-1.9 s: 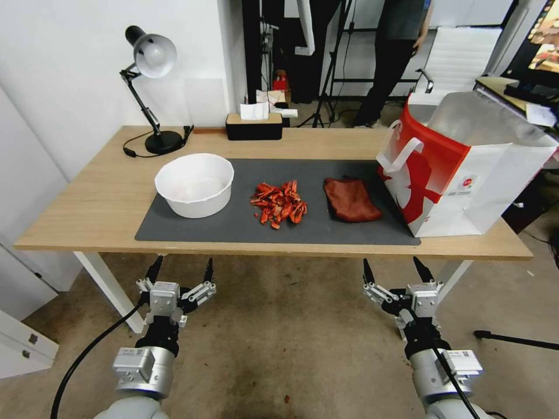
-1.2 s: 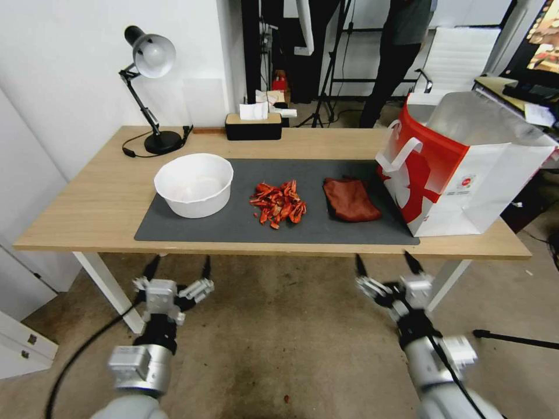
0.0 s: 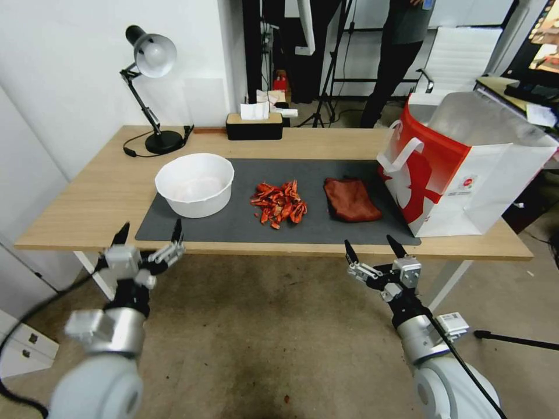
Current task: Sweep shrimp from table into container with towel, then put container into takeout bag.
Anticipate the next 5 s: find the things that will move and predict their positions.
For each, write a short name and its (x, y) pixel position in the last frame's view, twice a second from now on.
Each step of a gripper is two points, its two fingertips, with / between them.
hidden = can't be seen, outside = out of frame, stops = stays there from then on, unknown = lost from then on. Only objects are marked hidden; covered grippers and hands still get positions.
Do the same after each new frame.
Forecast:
white plastic bowl: (195, 185) (195, 185) (195, 185) (195, 185) (195, 185) (195, 184) (195, 179) (199, 194) (212, 249) (225, 304) (234, 317)
robot's left gripper: (128, 227)/(177, 223) (144, 162)/(185, 177) (183, 161)/(206, 188) (194, 175)/(200, 209) (194, 184)/(189, 218) (194, 192)/(188, 217) (192, 203)/(191, 210) (193, 205)/(193, 205) (212, 253)/(212, 253) (211, 332)/(211, 332) (196, 348)/(196, 348)
robot's right gripper: (389, 236)/(348, 241) (394, 243)/(353, 248) (393, 245)/(351, 250) (396, 249)/(354, 254) (395, 249)/(353, 254) (397, 248)/(355, 253) (404, 246)/(362, 251) (405, 244)/(362, 249) (402, 244)/(360, 250) stops

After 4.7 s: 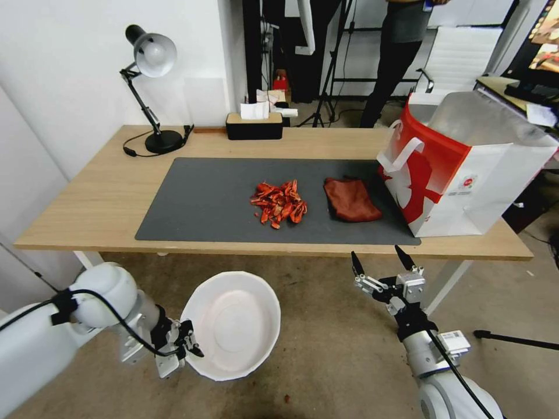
white plastic bowl: (231, 326) (236, 311) (241, 296) (242, 291) (240, 294) (238, 295) (238, 295) (238, 295) (239, 294) (244, 290) (253, 285)
dark red towel: (351, 200) (351, 200) (351, 200) (351, 200) (351, 200) (351, 200) (350, 199) (347, 196) (332, 185) (311, 176) (308, 187)
robot's left gripper: (201, 352)/(201, 352) (201, 328)/(201, 328) (215, 310)/(215, 311) (216, 315)/(216, 315) (215, 317)/(215, 318) (213, 322)/(213, 322) (213, 323)/(212, 323) (213, 321)/(213, 322) (214, 325)/(214, 325) (220, 317)/(220, 317) (232, 307)/(232, 307)
robot's right gripper: (396, 247)/(354, 253) (404, 245)/(361, 249) (402, 237)/(362, 238) (364, 211)/(329, 215) (379, 187)/(344, 185) (374, 195)/(342, 191) (365, 200)/(341, 198) (354, 201)/(347, 200) (337, 188)/(335, 188) (314, 173)/(312, 174) (312, 191)/(311, 192)

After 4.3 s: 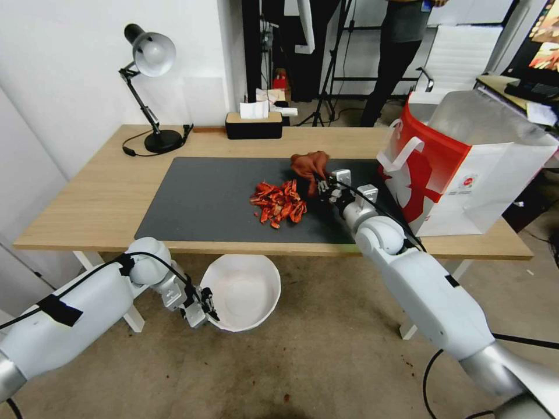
white plastic bowl: (240, 292) (249, 287) (259, 283) (263, 284) (276, 285) (271, 284) (266, 282) (266, 281) (261, 279) stops
pile of red shrimp: (279, 203) (279, 206) (279, 209) (278, 212) (277, 216) (276, 219) (271, 230) (265, 237) (261, 247) stops
dark red towel: (313, 171) (310, 182) (307, 194) (305, 201) (303, 204) (303, 212) (297, 222) (291, 229) (289, 236) (286, 245) (282, 252)
robot's left gripper: (217, 319)/(217, 319) (229, 310)/(229, 310) (233, 305)/(233, 305) (237, 305)/(237, 305) (247, 305)/(247, 305) (243, 305)/(243, 305) (238, 303)/(238, 303) (239, 302)/(239, 302) (235, 300)/(234, 300) stops
robot's right gripper: (318, 173)/(316, 173) (313, 182)/(311, 183) (314, 200)/(312, 201) (313, 210)/(311, 211) (311, 211)/(309, 212) (312, 218)/(310, 219) (306, 226)/(304, 227) (298, 233)/(296, 234) (295, 243)/(293, 244) (295, 253)/(293, 254) (291, 259)/(289, 260)

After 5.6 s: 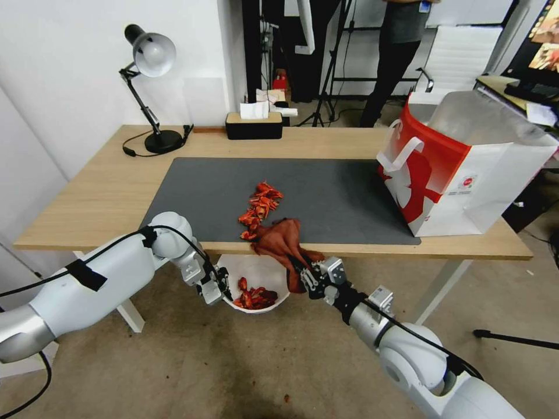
white plastic bowl: (254, 277) (251, 276) (247, 276) (245, 276) (243, 275) (241, 273) (240, 272) (238, 271) (236, 269) (233, 269) (230, 268)
pile of red shrimp: (259, 249) (256, 249) (254, 250) (252, 250) (250, 252) (246, 256) (244, 260) (241, 264) (236, 273) (231, 278) (229, 277)
dark red towel: (285, 248) (292, 212) (300, 177) (285, 175) (272, 184) (269, 197) (264, 208) (259, 219) (255, 229) (252, 242) (251, 248)
robot's left gripper: (231, 297)/(231, 297) (227, 297)/(227, 297) (221, 297)/(221, 297) (217, 298)/(217, 298) (216, 296)/(216, 296) (212, 291)/(212, 292) (213, 290)/(213, 290) (209, 288)/(209, 288) (206, 287)/(206, 287) stops
robot's right gripper: (293, 260)/(291, 261) (317, 208)/(315, 209) (311, 178)/(309, 178) (294, 178)/(292, 178) (278, 190)/(276, 191) (277, 206)/(275, 207) (271, 217)/(269, 218) (268, 229)/(266, 230) (266, 238)/(264, 240) (263, 249)/(261, 250) (262, 261)/(261, 263)

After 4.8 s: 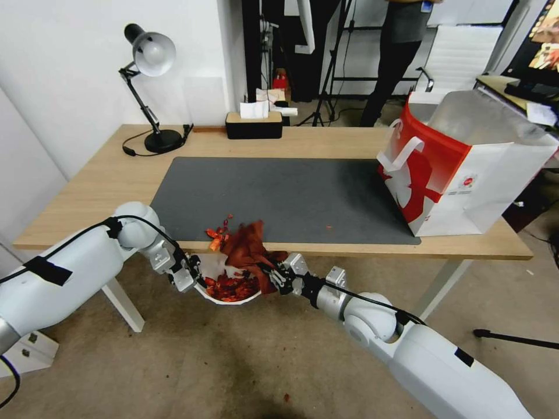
white plastic bowl: (231, 268) (230, 268) (227, 269) (221, 270) (217, 270) (214, 270) (211, 270) (208, 270) (206, 271) (204, 278) (200, 287)
pile of red shrimp: (229, 277) (229, 277) (227, 278) (222, 278) (219, 278) (216, 279) (213, 281) (210, 285) (209, 288) (208, 294) (205, 303)
dark red towel: (251, 251) (251, 242) (259, 213) (262, 182) (242, 190) (225, 203) (213, 222) (204, 250) (202, 249) (267, 196) (327, 188)
robot's left gripper: (204, 286)/(204, 286) (203, 287)/(203, 287) (201, 289)/(201, 289) (193, 293)/(193, 293) (190, 295)/(190, 295) (187, 292)/(187, 292) (184, 292)/(184, 292) (182, 290)/(182, 290) (182, 292)/(182, 293) (179, 300)/(179, 300) (176, 313)/(176, 313)
robot's right gripper: (261, 259)/(259, 261) (260, 260)/(258, 261) (272, 220)/(270, 222) (278, 182)/(276, 182) (253, 194)/(251, 195) (234, 208)/(233, 209) (227, 228)/(225, 229) (216, 253)/(215, 254) (211, 261)/(209, 263) (254, 180)/(252, 181) (333, 196)/(331, 196)

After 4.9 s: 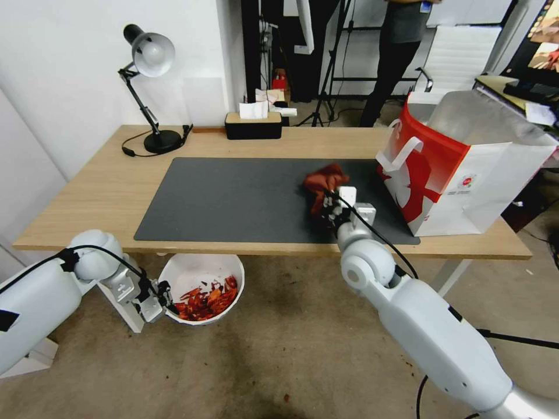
white plastic bowl: (201, 286) (199, 289) (195, 290) (186, 293) (188, 302) (193, 312) (212, 264) (230, 215) (272, 160) (348, 96) (417, 57)
pile of red shrimp: (205, 302) (204, 306) (201, 306) (191, 310) (193, 320) (199, 331) (219, 283) (239, 236) (281, 183) (353, 121) (420, 83)
dark red towel: (326, 185) (329, 200) (332, 208) stops
robot's left gripper: (176, 312)/(176, 312) (174, 316)/(174, 316) (171, 317)/(171, 317) (159, 321)/(159, 321) (165, 332)/(165, 332) (166, 340)/(166, 341) (175, 340)/(175, 340) (195, 273)/(195, 273) (236, 209)/(236, 209) (326, 146)/(326, 147) (388, 113)/(388, 113)
robot's right gripper: (331, 191)/(328, 191) (336, 196)/(325, 196) (355, 199)/(324, 200) (380, 194)/(344, 195) (411, 248)/(371, 250) (402, 274)/(364, 275) (401, 280)/(364, 280) (410, 276)/(372, 275) (427, 280)/(386, 277) (440, 286)/(398, 280) (438, 289)/(395, 283)

